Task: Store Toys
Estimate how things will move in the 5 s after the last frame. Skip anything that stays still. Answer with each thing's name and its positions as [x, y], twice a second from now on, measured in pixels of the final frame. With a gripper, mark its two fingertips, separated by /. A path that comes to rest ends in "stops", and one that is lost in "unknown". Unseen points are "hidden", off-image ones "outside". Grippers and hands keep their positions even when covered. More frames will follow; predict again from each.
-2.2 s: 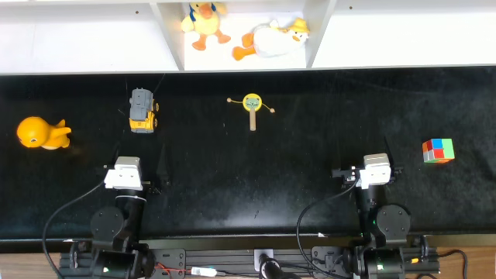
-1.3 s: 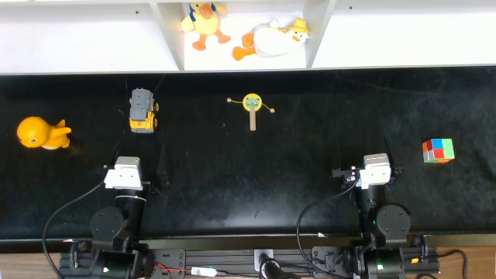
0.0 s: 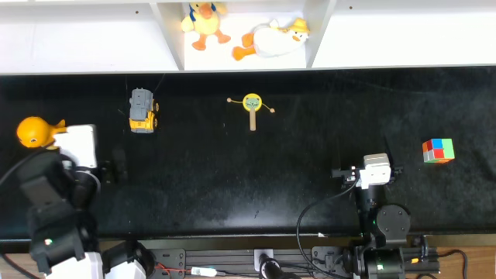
orange rubber duck toy: [43, 133] [43, 133] [43, 133] [43, 133] [44, 132] [47, 123] [46, 94] [46, 65] [45, 59] [37, 49] [42, 47]
robot's left gripper: [78, 147]/[122, 144] [40, 144]/[83, 135] [24, 150]/[68, 140] [10, 150]/[53, 140] [12, 138]/[52, 132] [39, 129]/[48, 127] [32, 90]/[42, 89] [33, 68]/[43, 66] [31, 57]/[41, 54] [25, 53]/[35, 50] [33, 47]/[44, 44]

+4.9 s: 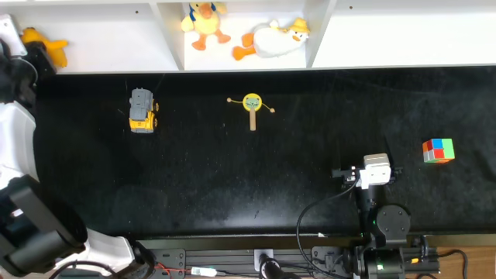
grey and yellow toy truck: [143, 111] [143, 111] [143, 111] [143, 111] [143, 111] [143, 111] [143, 111] [140, 112] [139, 113] [127, 99] [129, 66]
robot's left gripper: [31, 48]/[42, 45] [28, 48]/[51, 41] [22, 51]/[60, 39] [24, 61]/[64, 50] [58, 109]/[98, 100] [124, 105]/[162, 108] [124, 110]/[159, 112] [127, 114]/[149, 114] [128, 114]/[146, 114] [114, 104]/[134, 104] [116, 69]/[135, 70]

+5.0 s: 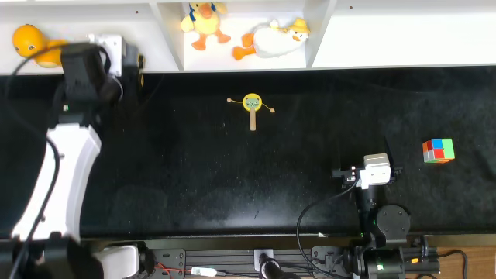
grey and yellow toy truck: [129, 66] [130, 61] [131, 56] [133, 51] stops
robot's left gripper: [116, 69]/[135, 70] [109, 50]/[146, 50] [88, 113]/[132, 110] [102, 138]/[145, 137] [105, 145]/[147, 142] stops
robot's right gripper: [339, 142]/[384, 135] [339, 142]/[384, 135] [339, 142]/[384, 135] [339, 142]/[384, 135] [339, 142]/[384, 135] [339, 142]/[383, 135] [311, 139]/[350, 122] [259, 136]/[297, 130] [233, 140]/[269, 139] [239, 130]/[275, 129] [242, 123]/[278, 120]

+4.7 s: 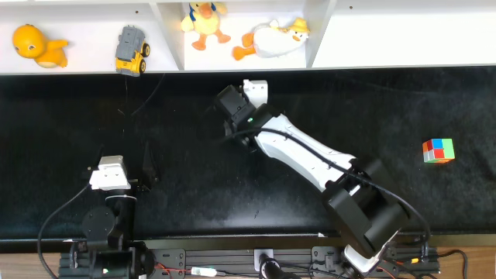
yellow rattle drum with wooden handle: hidden hidden hidden hidden [369, 73] [354, 50] [345, 37] stops
robot's right gripper: [241, 122]/[277, 120] [242, 125]/[275, 122] [257, 125]/[260, 124] [329, 142]/[333, 142] [372, 77]/[376, 77] [350, 51]/[354, 51] [335, 56]/[356, 55] [344, 98]/[386, 98] [357, 163]/[403, 164] [381, 142]/[425, 141] [424, 135]/[466, 136]

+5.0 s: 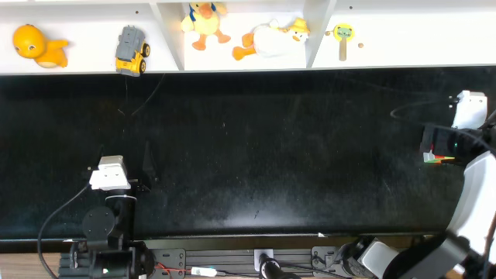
multicoloured puzzle cube: [438, 150] [438, 150] hidden hidden [449, 102] [449, 78] [445, 58] [441, 50] [437, 43] stops
robot's right gripper: [424, 135]/[466, 136] [424, 143]/[461, 144] [421, 159]/[457, 160] [422, 151]/[441, 150] [423, 136]/[443, 137] [443, 73]/[465, 75] [433, 52]/[453, 53] [417, 45]/[455, 48] [411, 79]/[451, 84] [355, 102]/[395, 97] [345, 149]/[386, 149]

